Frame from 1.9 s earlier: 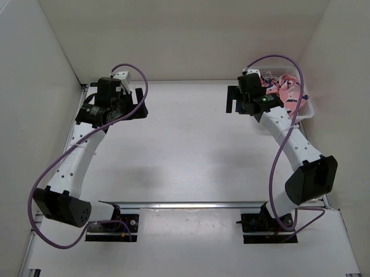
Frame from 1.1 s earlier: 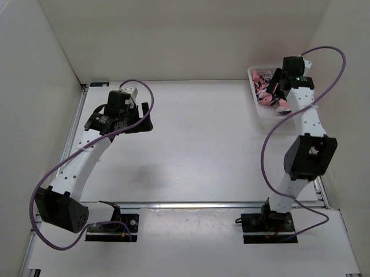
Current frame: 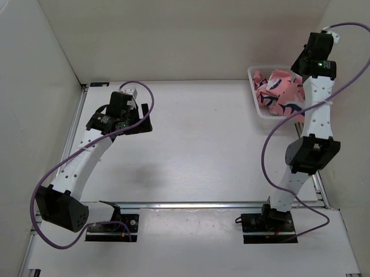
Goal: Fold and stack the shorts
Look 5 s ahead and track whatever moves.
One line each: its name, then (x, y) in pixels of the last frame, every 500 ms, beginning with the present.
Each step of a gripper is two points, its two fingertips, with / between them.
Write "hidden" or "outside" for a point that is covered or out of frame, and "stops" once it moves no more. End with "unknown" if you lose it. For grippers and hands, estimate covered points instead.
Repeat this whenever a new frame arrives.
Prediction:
pink shark-print shorts: (281, 94) (280, 97) (280, 87) (252, 68) (194, 141) (178, 162) (180, 161) (178, 140) (175, 138) (175, 137) (171, 133)
robot's left gripper: (132, 130)/(151, 127) (132, 129)/(151, 126) (133, 131)/(152, 128) (132, 123)/(151, 118) (99, 105)/(117, 95) (136, 168)/(152, 160) (147, 167)/(147, 167) (137, 161)/(149, 154) (123, 155)/(137, 145) (124, 171)/(131, 164) (128, 157)/(128, 157)
robot's right gripper: (297, 69)/(300, 70) (280, 89)/(298, 97) (285, 91)/(285, 91) (245, 24)/(245, 24) (197, 122)/(214, 121) (214, 149)/(233, 150) (208, 177)/(208, 177) (201, 99)/(216, 99) (220, 131)/(239, 134) (217, 164)/(231, 172) (211, 162)/(211, 162)

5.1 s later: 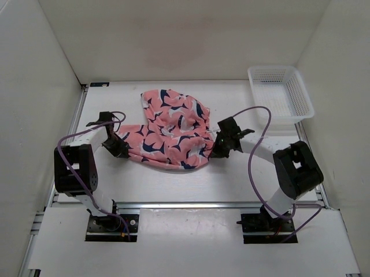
pink shark-print shorts: (171, 132) (167, 127) (168, 127) (170, 124) (175, 118) (185, 130) (185, 130) (185, 129) (185, 119) (178, 85) (161, 120)
robot's left gripper: (128, 156)/(128, 156) (120, 157)/(127, 150) (120, 160)/(125, 155) (121, 145)/(121, 145) (109, 90)/(109, 90) (115, 158)/(125, 149) (124, 177)/(136, 165) (134, 171)/(141, 164) (137, 148)/(137, 148) (99, 62)/(99, 62) (50, 95)/(50, 95)
robot's right gripper: (210, 156)/(210, 156) (210, 148)/(210, 148) (213, 150)/(213, 150) (216, 144)/(216, 144) (222, 91)/(222, 91) (232, 147)/(248, 154) (232, 152)/(247, 163) (229, 154)/(241, 162) (233, 147)/(233, 147) (254, 70)/(254, 70) (276, 83)/(276, 83)

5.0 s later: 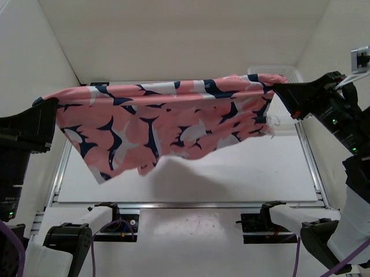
pink shark-print shorts: (159, 118) (177, 140) (179, 137) (175, 133) (183, 141) (193, 154) (197, 160) (198, 163) (198, 165) (197, 165) (178, 147)
robot's left gripper: (51, 94)/(51, 94) (100, 75)/(100, 75) (127, 89)/(127, 89) (121, 90)/(121, 90) (138, 122)/(138, 122) (154, 166)/(154, 166) (158, 180)/(158, 180) (164, 204)/(170, 204) (160, 181)/(177, 178) (162, 186)/(175, 184) (150, 151)/(160, 146)
robot's right gripper: (275, 82)/(275, 82) (251, 94)/(251, 94) (225, 104)/(225, 104) (218, 99)/(218, 99) (234, 108)/(234, 108) (248, 141)/(248, 141) (254, 142)/(254, 142) (253, 145)/(260, 149) (247, 141)/(263, 150) (242, 152)/(249, 156) (222, 154)/(230, 160)

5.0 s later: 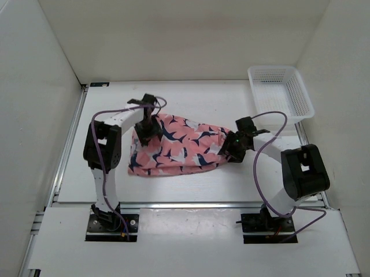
pink shark-print shorts: (177, 147) (174, 142) (173, 140) (179, 140) (187, 134) (186, 128) (179, 128) (175, 128) stops
robot's left gripper: (149, 146)/(160, 141) (133, 131)/(145, 126) (124, 162)/(134, 156) (124, 165)/(133, 158) (127, 146)/(136, 139) (149, 138)/(149, 138) (151, 138)/(151, 138) (152, 137)/(152, 137) (143, 138)/(143, 138) (152, 117)/(152, 117) (159, 128)/(159, 128)
robot's right gripper: (218, 154)/(229, 160) (225, 134)/(243, 141) (218, 151)/(230, 155) (227, 151)/(227, 151) (237, 119)/(237, 119) (213, 113)/(213, 113) (187, 114)/(187, 114) (168, 119)/(168, 119) (160, 125)/(172, 124) (198, 123)/(198, 123) (190, 141)/(190, 141)

